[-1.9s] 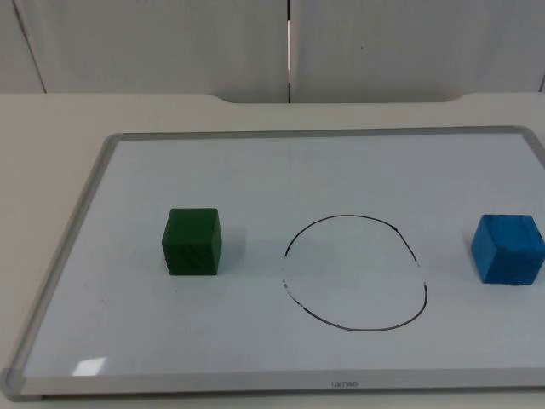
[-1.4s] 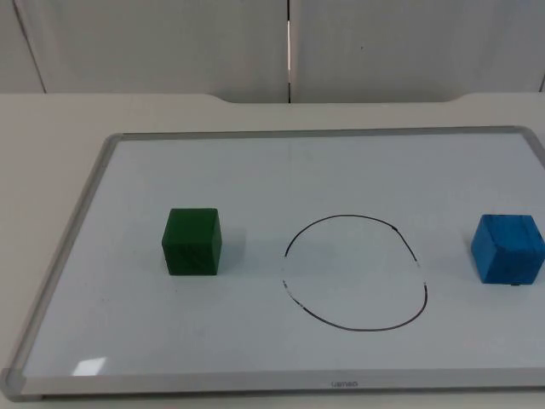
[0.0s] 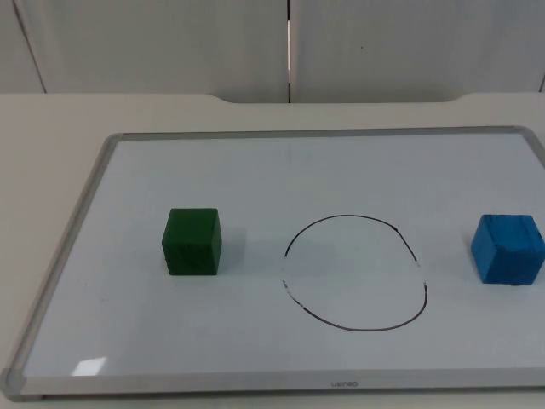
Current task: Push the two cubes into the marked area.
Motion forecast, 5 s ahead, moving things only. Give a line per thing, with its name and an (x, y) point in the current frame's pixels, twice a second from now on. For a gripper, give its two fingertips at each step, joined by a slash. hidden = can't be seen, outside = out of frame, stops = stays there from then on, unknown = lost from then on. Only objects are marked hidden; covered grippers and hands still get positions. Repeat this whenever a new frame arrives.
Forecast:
robot's left gripper: outside outside outside (1, 93)/(55, 84) (76, 96)/(76, 96) (118, 148)/(118, 148) (114, 156)/(114, 156) (139, 195)/(139, 195) (137, 230)/(137, 230) (156, 238)/(156, 238) (169, 245)/(169, 245)

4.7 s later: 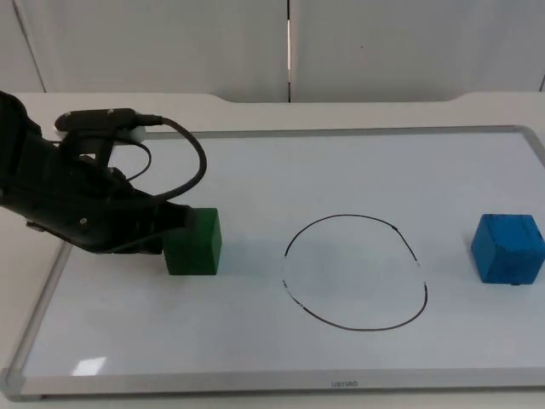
green cube: (192, 241) (201, 243) (206, 244) (218, 246) (227, 248) (238, 249) (261, 252) (269, 253) (280, 256) (290, 259) (305, 263)
robot's left gripper: (158, 246)/(158, 246) (172, 245)/(172, 245) (179, 247)/(179, 247) (188, 249)/(188, 249) (199, 253)/(199, 253) (210, 263)/(210, 263) (240, 255)/(240, 255) (240, 255)/(240, 255) (257, 260)/(257, 260) (264, 263)/(264, 263) (272, 271)/(272, 271)

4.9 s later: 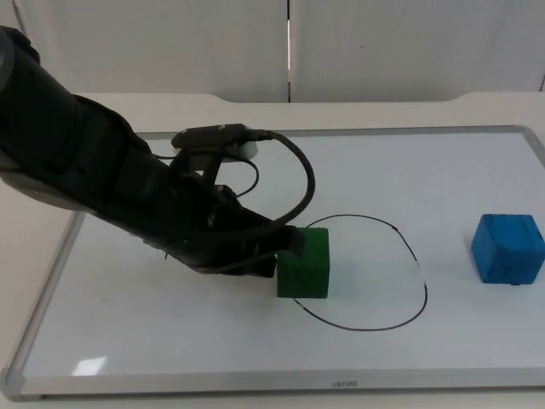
green cube: (303, 262) (314, 264) (319, 265) (325, 265) (329, 265) stops
robot's left gripper: (273, 269)/(273, 269) (283, 275)/(283, 275) (287, 269)/(287, 269) (289, 274)/(289, 274) (297, 256)/(297, 256) (269, 192)/(269, 192) outside outside outside outside outside

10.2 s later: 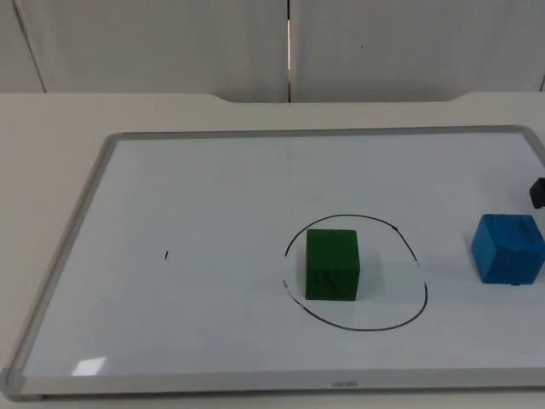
blue cube: (508, 249) (508, 249) (507, 249) (502, 249) (492, 252) (473, 255) (444, 259) (440, 259) (434, 259) (426, 260) (413, 261)
robot's right gripper: outside outside outside outside outside outside (514, 248)/(515, 248) (508, 245)/(508, 245) (495, 267)/(495, 267) (493, 266)/(493, 266) (476, 267)/(477, 267)

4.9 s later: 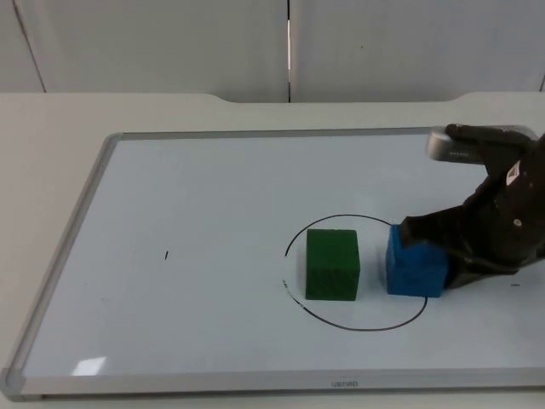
blue cube: (416, 261) (398, 262) (397, 261) (395, 261) stops
robot's right gripper: (484, 268)/(484, 268) (464, 266)/(464, 266) (463, 264)/(463, 264) (459, 260)/(460, 260) (456, 258)/(456, 258) (464, 199)/(464, 199) outside outside outside outside outside

